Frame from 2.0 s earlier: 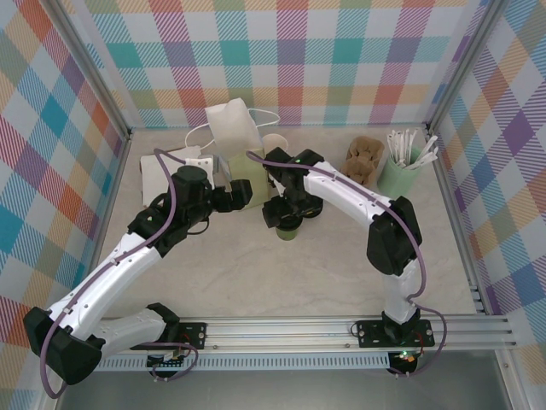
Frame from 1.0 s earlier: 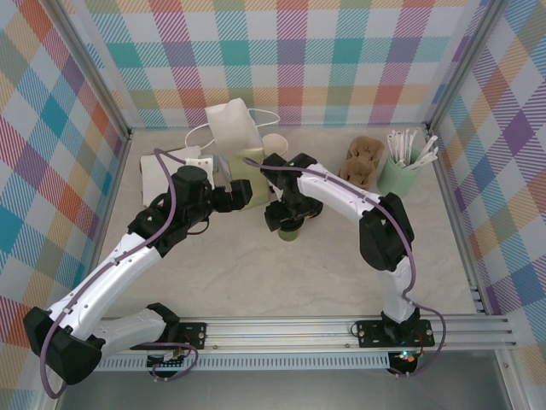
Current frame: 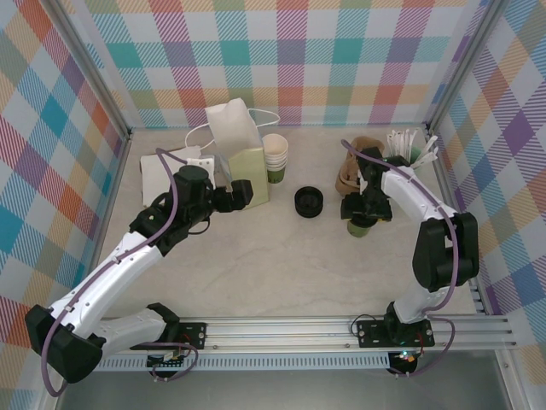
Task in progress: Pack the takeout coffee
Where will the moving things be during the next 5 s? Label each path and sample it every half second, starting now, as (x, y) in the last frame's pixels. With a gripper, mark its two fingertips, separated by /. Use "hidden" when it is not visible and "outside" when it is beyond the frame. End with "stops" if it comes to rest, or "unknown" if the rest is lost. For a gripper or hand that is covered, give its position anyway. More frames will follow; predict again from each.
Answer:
paper bag with white handles: (241, 156) (241, 156) (241, 156) (241, 156) (241, 156) (239, 159) (234, 165) (229, 171) (236, 184) (246, 199) (251, 209)
robot's left gripper: (216, 187)/(247, 185) (218, 188)/(248, 186) (219, 187)/(250, 185) (201, 155)/(232, 147) (196, 140)/(228, 131) (203, 140)/(220, 135) (210, 137)/(211, 137) (202, 145)/(202, 145) (210, 168)/(210, 168) (221, 179)/(222, 179) (227, 184)/(227, 184)
robot's right gripper: (348, 218)/(374, 220) (349, 218)/(379, 220) (353, 213)/(385, 215) (358, 195)/(391, 197) (358, 193)/(391, 196) (359, 197)/(392, 200) (356, 198)/(389, 201) (351, 187)/(380, 189) (358, 179)/(379, 182) (361, 179)/(378, 182) (364, 180)/(373, 182)

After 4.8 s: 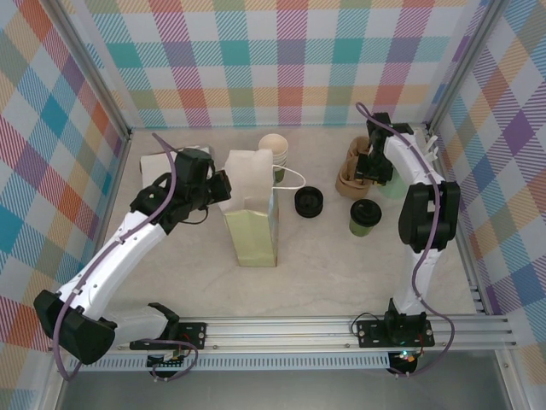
brown pulp cup carrier: (359, 162) (360, 158) (360, 154) (358, 149) (342, 142) (326, 135) (316, 131) (314, 132) (312, 137) (311, 143) (309, 152)
robot's left gripper: (226, 183)/(226, 183) (225, 185)/(230, 184) (215, 178)/(232, 174) (211, 169)/(230, 166) (239, 147)/(255, 143) (277, 138)/(289, 132) (291, 142)/(301, 137) (293, 143)/(296, 142) (292, 148)/(293, 148) (289, 155)/(289, 155) (290, 160)/(290, 160)
robot's right gripper: (361, 180)/(374, 183) (366, 180)/(370, 181) (366, 176)/(368, 177) (365, 168)/(366, 169) (358, 143)/(359, 144) (330, 154)/(331, 155) (320, 157)/(321, 158) (319, 157)/(321, 159) (327, 161)/(346, 162) (316, 150)/(340, 135) (306, 158)/(322, 145)

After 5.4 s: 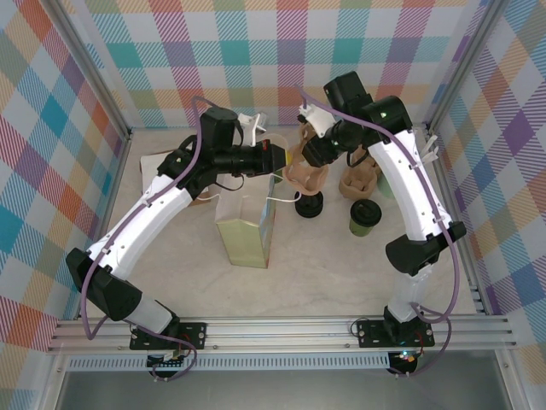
brown pulp cup carrier: (308, 158) (307, 159) (306, 159) (292, 164) (270, 170) (248, 177) (242, 181) (248, 184) (253, 187) (254, 191) (255, 197)
robot's left gripper: (290, 160)/(290, 160) (286, 160)/(292, 159) (247, 157)/(264, 154) (190, 170)/(207, 160) (198, 195)/(212, 185) (210, 210)/(222, 199) (212, 217)/(223, 208) (214, 223)/(224, 214) (216, 226)/(226, 218) (218, 225)/(227, 219) (218, 218)/(226, 212)
robot's right gripper: (308, 156)/(318, 148) (309, 157)/(317, 150) (309, 157)/(317, 150) (302, 155)/(309, 148) (263, 165)/(269, 160) (241, 179)/(246, 176) (241, 185)/(246, 183) (250, 186)/(256, 182) (255, 187)/(261, 183) (259, 191)/(266, 186) (259, 197)/(265, 190)

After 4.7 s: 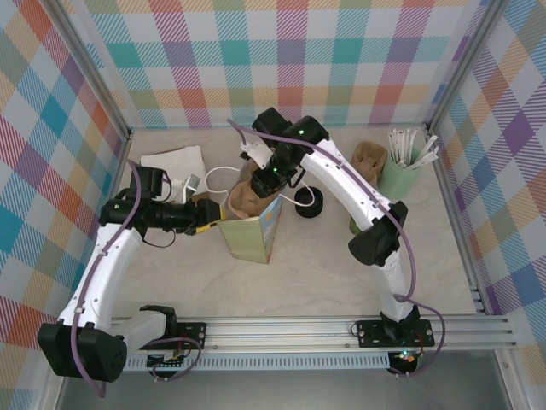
brown pulp cup carrier: (254, 193) (255, 199) (254, 200) (255, 203) (257, 206) (258, 209) (259, 213) hidden hidden (261, 214) (260, 215)
robot's left gripper: (217, 222)/(225, 216) (222, 216)/(230, 211) (220, 209)/(228, 205) (218, 204)/(226, 200) (221, 199)/(227, 196) (224, 193)/(225, 193) (223, 192)/(223, 192) (222, 192)/(222, 192) (222, 191)/(222, 191) (225, 192)/(225, 192) (224, 196)/(228, 194)
robot's right gripper: (259, 193)/(266, 188) (259, 199)/(265, 193) (260, 202)/(265, 195) (261, 205)/(267, 198) (262, 208)/(267, 200) (263, 212)/(268, 204) (264, 215)/(268, 207) (265, 221)/(270, 212) (261, 222)/(269, 207) (255, 214)/(266, 193) (247, 193)/(265, 169)

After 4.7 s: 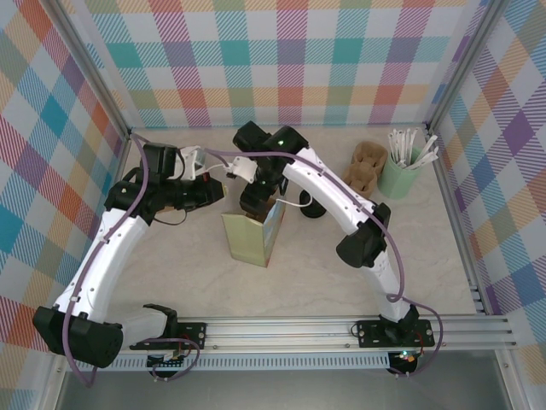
paper bag with white handles: (253, 210) (253, 210) (253, 209) (253, 209) (253, 209) (253, 209) (253, 209) (266, 199) (280, 190) (276, 194) (272, 199)
brown pulp cup carrier: (261, 214) (260, 215) (259, 216) (259, 216) (259, 216) (259, 216) (259, 216) (268, 207) (277, 197) (273, 203) (269, 209)
robot's left gripper: (225, 193)/(226, 193) (222, 196)/(229, 193) (206, 171)/(225, 167) (205, 157)/(229, 156) (212, 135)/(239, 140) (224, 129)/(248, 140) (243, 147)/(261, 158) (250, 153)/(256, 157) (247, 153)/(248, 153) (237, 169)/(238, 169) (241, 167)/(242, 167)
robot's right gripper: (252, 208)/(264, 186) (251, 175)/(275, 150) (295, 166)/(328, 152) (343, 191)/(379, 188) (355, 220)/(390, 223) (354, 218)/(388, 224) (354, 217)/(388, 223) (354, 218)/(388, 224) (361, 217)/(394, 224) (358, 222)/(390, 229) (351, 222)/(382, 229)

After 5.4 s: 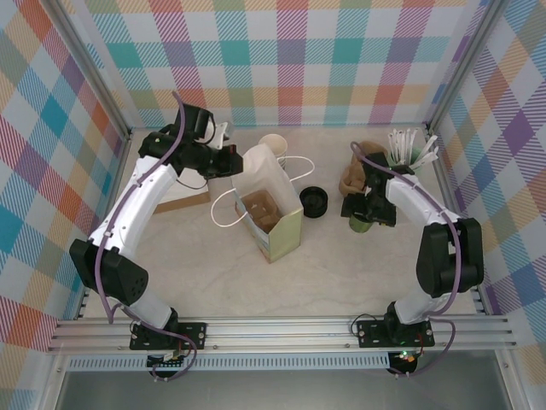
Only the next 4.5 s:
green coffee cup with black lid: (363, 216) (363, 215) (365, 214) (359, 202) (346, 183) (315, 174) (282, 177) (281, 188) (281, 198) (280, 207)
paper bag with white handles: (269, 203) (270, 203) (275, 204) (276, 206) (276, 210) stops
brown pulp cup carrier: (265, 214) (266, 214) (271, 214) (273, 215) (273, 221) stops
robot's left gripper: (243, 169)/(243, 169) (245, 169)/(245, 169) (250, 169)/(251, 169) (253, 171)/(253, 171) (246, 173)/(255, 171) (228, 172)/(248, 169) (227, 181)/(248, 178) (232, 191)/(249, 187) (232, 195)/(246, 192) (232, 197)/(245, 194)
robot's right gripper: (349, 216)/(379, 222) (347, 210)/(377, 214) (350, 211)/(376, 214) (348, 201)/(377, 203) (333, 180)/(364, 180) (300, 169)/(331, 165) (266, 178)/(297, 170) (259, 193)/(289, 184) (257, 201)/(287, 193) (265, 207)/(295, 197)

